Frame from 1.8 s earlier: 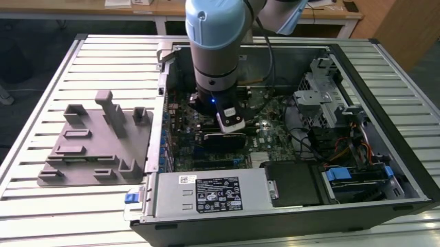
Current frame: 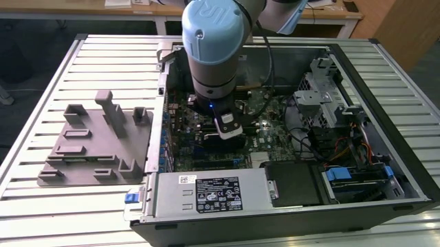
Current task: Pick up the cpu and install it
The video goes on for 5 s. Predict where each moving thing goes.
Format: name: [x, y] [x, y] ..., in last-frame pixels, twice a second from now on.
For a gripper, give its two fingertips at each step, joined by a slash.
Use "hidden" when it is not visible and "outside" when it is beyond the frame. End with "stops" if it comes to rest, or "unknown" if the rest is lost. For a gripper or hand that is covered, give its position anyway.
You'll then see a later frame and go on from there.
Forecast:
gripper: [216, 123]/[216, 123] [216, 123]/[215, 122] [216, 123]/[215, 123] [215, 122]/[215, 122] [215, 123]/[215, 123] [215, 122]/[215, 122] [215, 119]/[215, 119] [218, 120]/[217, 120] [222, 119]/[222, 119] [225, 118]/[224, 118] [226, 115]/[226, 115]

